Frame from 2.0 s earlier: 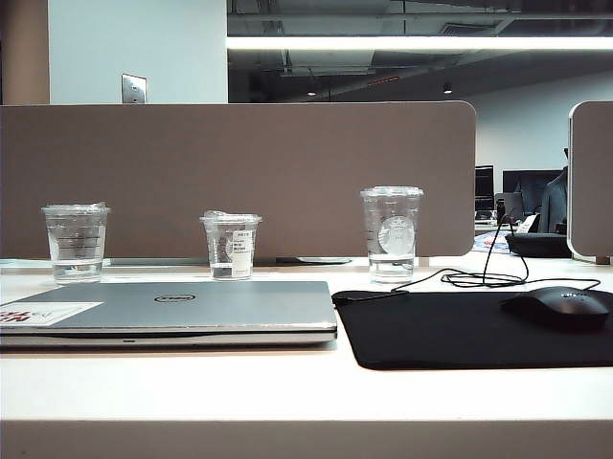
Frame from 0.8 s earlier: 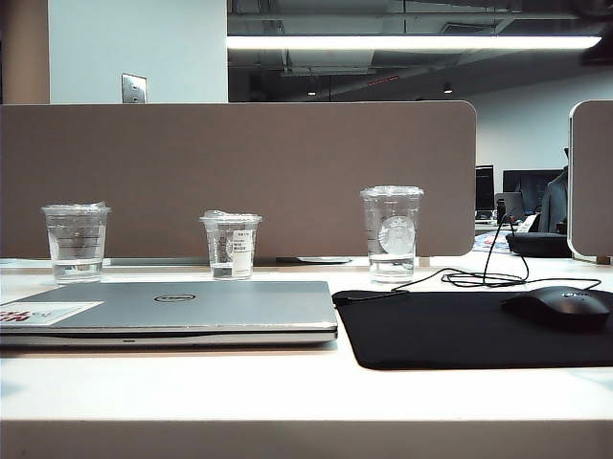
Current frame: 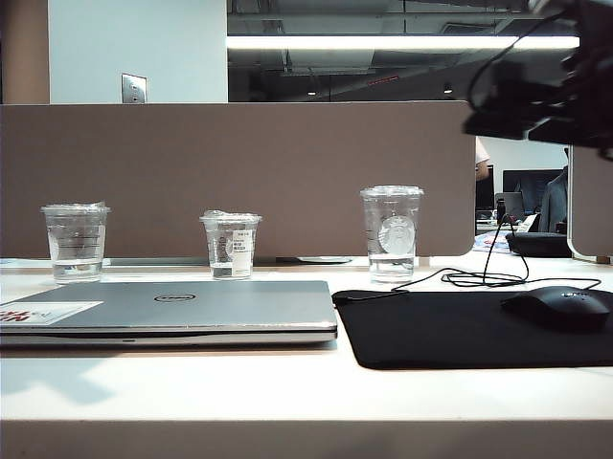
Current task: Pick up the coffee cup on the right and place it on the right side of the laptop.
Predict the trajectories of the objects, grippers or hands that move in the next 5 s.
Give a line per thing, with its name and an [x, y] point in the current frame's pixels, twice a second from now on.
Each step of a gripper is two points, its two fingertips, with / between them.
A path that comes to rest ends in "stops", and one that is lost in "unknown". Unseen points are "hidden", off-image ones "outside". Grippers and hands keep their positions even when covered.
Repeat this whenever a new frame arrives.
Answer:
large clear plastic coffee cup: [392, 234] [392, 234] [392, 234] [392, 234] [392, 234] [389, 234] [388, 234] [387, 234] [387, 218] [390, 171] [404, 113]
robot's right gripper: [469, 125]/[534, 132] [425, 174]/[478, 178] [395, 215]/[442, 217] [383, 226]/[428, 227] [378, 233]/[422, 233] [372, 238]/[415, 238] [368, 240]/[410, 240] [366, 240]/[407, 240] [377, 237]/[396, 237] [381, 187]/[399, 188] [393, 111]/[412, 114]

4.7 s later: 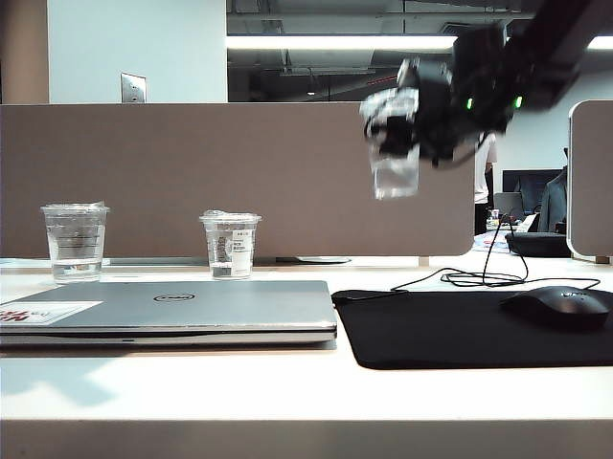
large clear plastic coffee cup: [393, 143] [412, 92] [413, 117] [408, 173] [421, 202] [418, 219] [415, 241] stops
robot's right gripper: [383, 152]/[402, 154] [400, 97]/[421, 100] [398, 130]/[419, 136] [396, 177]/[418, 182] [408, 199]/[432, 203] [396, 222]/[420, 225] [394, 245]/[419, 248] [389, 258]/[437, 264] [425, 221]/[476, 228] [505, 158]/[505, 158] [601, 136]/[601, 136]

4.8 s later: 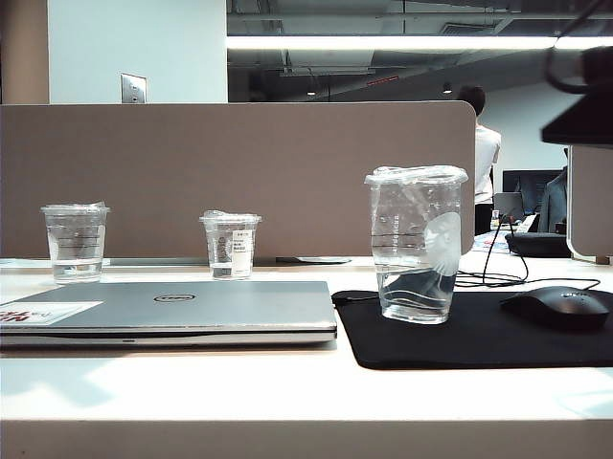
robot's right gripper: [555, 127]/[556, 127] outside outside outside outside outside stops

